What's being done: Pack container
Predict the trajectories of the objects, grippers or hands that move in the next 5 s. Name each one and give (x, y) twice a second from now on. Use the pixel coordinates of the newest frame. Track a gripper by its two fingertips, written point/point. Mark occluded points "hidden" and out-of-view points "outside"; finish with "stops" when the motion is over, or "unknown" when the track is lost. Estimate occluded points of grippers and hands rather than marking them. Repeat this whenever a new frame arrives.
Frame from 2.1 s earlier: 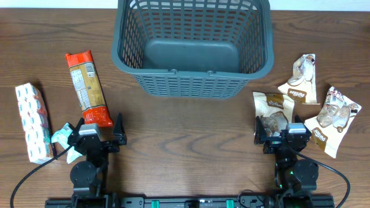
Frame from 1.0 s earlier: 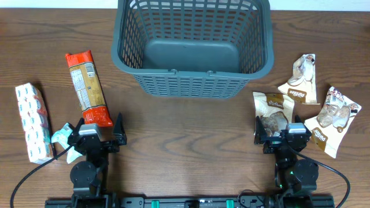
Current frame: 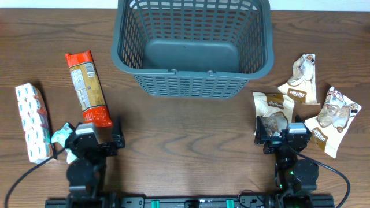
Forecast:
white tissue multipack: (35, 123) (35, 123) (35, 123) (35, 123) (34, 122) (34, 122) (37, 122) (39, 121) (48, 75) (78, 46) (139, 43)
small teal packet: (72, 143) (72, 143) (72, 143) (72, 143) (72, 143) (72, 143) (74, 142) (76, 141) (79, 140) stops
robot's left gripper: (81, 124)/(112, 119) (19, 127)/(64, 112) outside/(17, 112) outside/(22, 89) outside/(30, 99) (21, 126)/(46, 111) (33, 127)/(47, 118) (42, 124)/(45, 122) (35, 83)/(39, 81) (108, 24)/(113, 27) (180, 21)/(182, 26)

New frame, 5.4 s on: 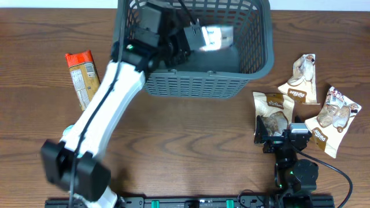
white tissue multipack: (188, 40) (184, 70) stops
orange spaghetti packet: (88, 89) (88, 89) (88, 89) (88, 89) (88, 89) (89, 89) (89, 89) (84, 79) (80, 68) (88, 39) (143, 19)
robot's left gripper: (187, 44)/(188, 48) (182, 45)/(188, 63) (102, 1)/(137, 35) (25, 65)/(66, 57) (65, 88)/(93, 78) (76, 96)/(101, 87) (78, 95)/(100, 87) (86, 98)/(96, 94) (90, 96)/(92, 95) (53, 36)/(56, 35) (157, 18)/(159, 20)

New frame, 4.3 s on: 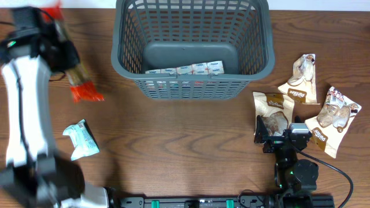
orange spaghetti packet: (70, 53) (114, 17) (185, 21) (188, 51) (186, 64) stops
small teal packet: (82, 140) (82, 140) (82, 140) hidden (82, 140) (82, 140) (82, 140) (82, 140) (83, 140) (89, 139) (95, 139)
robot's left gripper: (67, 59)/(69, 58) (116, 16)/(119, 17) (176, 28)/(177, 30) (176, 46)/(181, 59) outside/(174, 23) (25, 75)/(71, 74) (49, 136)/(82, 119) (70, 149)/(95, 130) (65, 149)/(87, 128) (70, 145)/(91, 127) (90, 132)/(92, 130)

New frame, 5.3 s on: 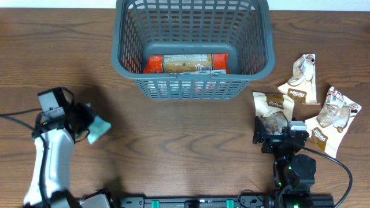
small teal packet: (93, 124) (114, 81) (169, 45) (195, 43) (192, 52) (198, 47) stops
robot's left gripper: (86, 114)/(87, 113) (70, 46)/(72, 45) outside (196, 31)/(197, 33) (184, 27)/(195, 54) outside/(161, 25) (9, 60)/(51, 53) (36, 92)/(66, 82) (40, 91)/(70, 79) (44, 89)/(74, 78) (45, 89)/(74, 78)
robot's right gripper: (260, 118)/(289, 119) (260, 118)/(289, 119) (260, 118)/(290, 119) (261, 118)/(291, 119) (261, 118)/(291, 119) (262, 117)/(290, 121) (283, 121)/(316, 128) (304, 131)/(347, 140) (306, 114)/(350, 126) (278, 113)/(312, 121) (267, 113)/(297, 119)

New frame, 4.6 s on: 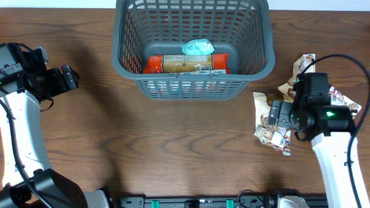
beige and brown snack pouch: (273, 121) (273, 121) (274, 120) (275, 117) (277, 116) (282, 110) (297, 74) (280, 55) (239, 57) (198, 60) (191, 62)
robot's right gripper: (274, 114)/(306, 121) (266, 112)/(295, 119) (265, 113)/(290, 121) (268, 112)/(281, 115) (275, 111)/(275, 111) (278, 109)/(278, 109) (301, 74)/(301, 74) (264, 33)/(264, 33) (214, 44)/(214, 44) (202, 73)/(206, 55) (233, 25)/outside

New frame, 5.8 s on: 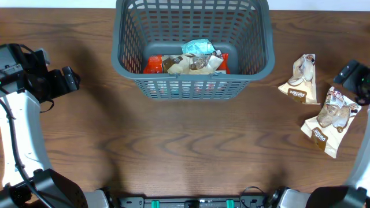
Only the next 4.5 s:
beige and brown snack pouch: (332, 121) (332, 121) (332, 121) (331, 119) (330, 110) (334, 95) (338, 80) (331, 62) (282, 29) (238, 31)
robot's right gripper: (345, 77)/outside (322, 96)/(348, 114) (322, 99)/(346, 117) (315, 103)/(336, 118) (325, 107)/(326, 107) (323, 107)/(324, 107) (346, 89)/(347, 89) (326, 37)/(326, 37) (259, 19)/(259, 19) (209, 41)/(209, 41)

